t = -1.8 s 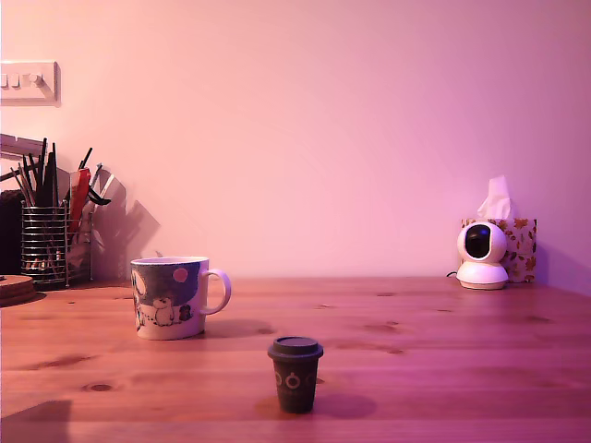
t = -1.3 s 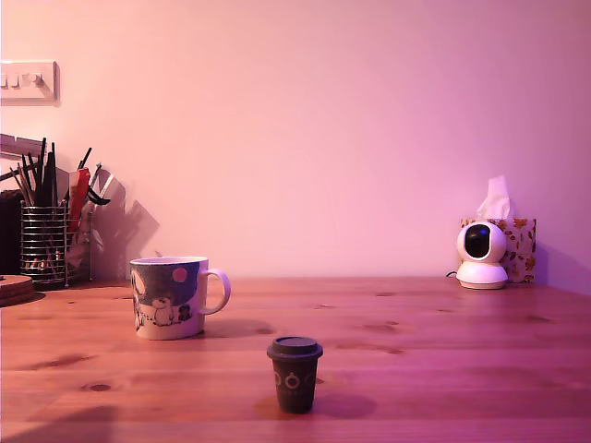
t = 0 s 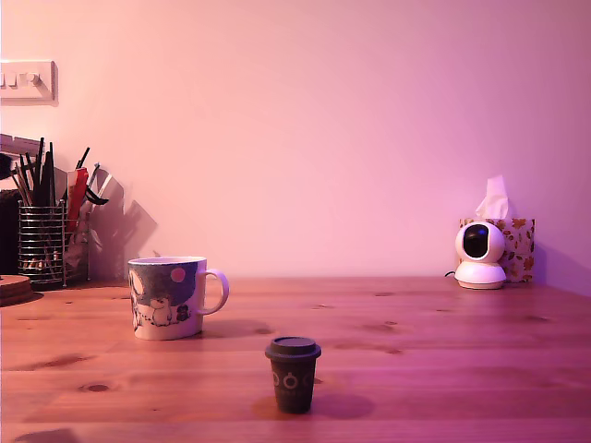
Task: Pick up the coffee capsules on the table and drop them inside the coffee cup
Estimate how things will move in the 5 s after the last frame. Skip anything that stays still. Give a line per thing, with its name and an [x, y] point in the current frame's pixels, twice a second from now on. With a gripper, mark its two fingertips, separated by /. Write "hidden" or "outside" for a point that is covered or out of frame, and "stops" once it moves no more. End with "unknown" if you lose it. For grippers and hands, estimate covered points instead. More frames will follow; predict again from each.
gripper: [4, 167]/[4, 167] [44, 194]/[44, 194] [84, 247]/[88, 242] [114, 268]/[128, 268] [163, 343]/[166, 360] [201, 336]/[210, 346] [221, 348]/[226, 368] [264, 350]/[273, 370] [304, 351]/[315, 372] [319, 368]/[330, 392] [319, 379]/[326, 393]

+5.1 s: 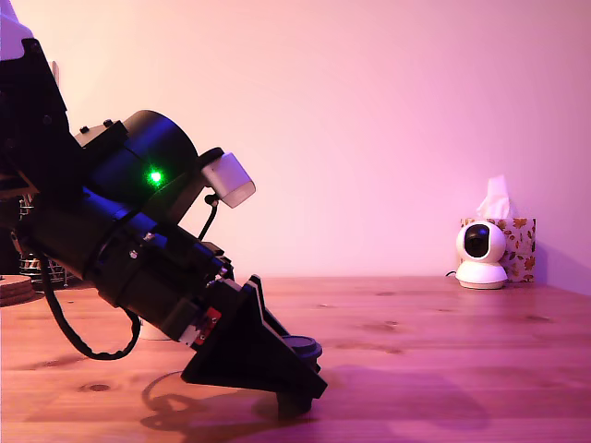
black coffee capsule: [295, 374] [309, 321] [298, 266] [247, 209] [199, 176] [170, 170] [158, 176] [157, 205] [155, 222] hidden hidden
gripper: [319, 380]/[325, 394] [328, 354]/[336, 366] [331, 233]/[340, 236] [262, 169]/[271, 169] [208, 178]/[223, 175] [177, 168]/[195, 165] [155, 180]/[173, 176] [159, 232]/[178, 228] [161, 236]/[180, 231] [160, 238]/[179, 232] [153, 238]/[187, 230]

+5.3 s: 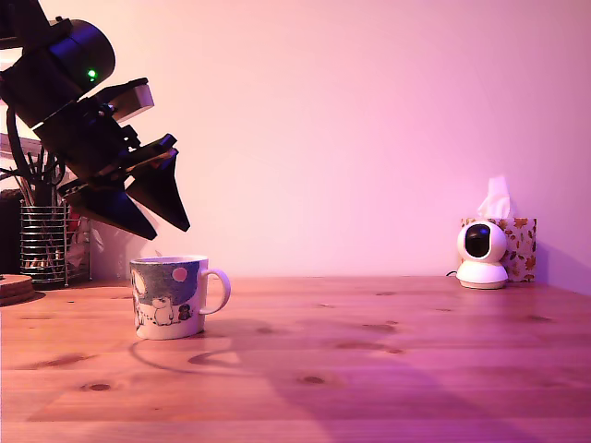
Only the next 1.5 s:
gripper: [156, 238]/[188, 230] [162, 171]/[166, 170] [152, 115]/[152, 115] [122, 101]/[123, 100]

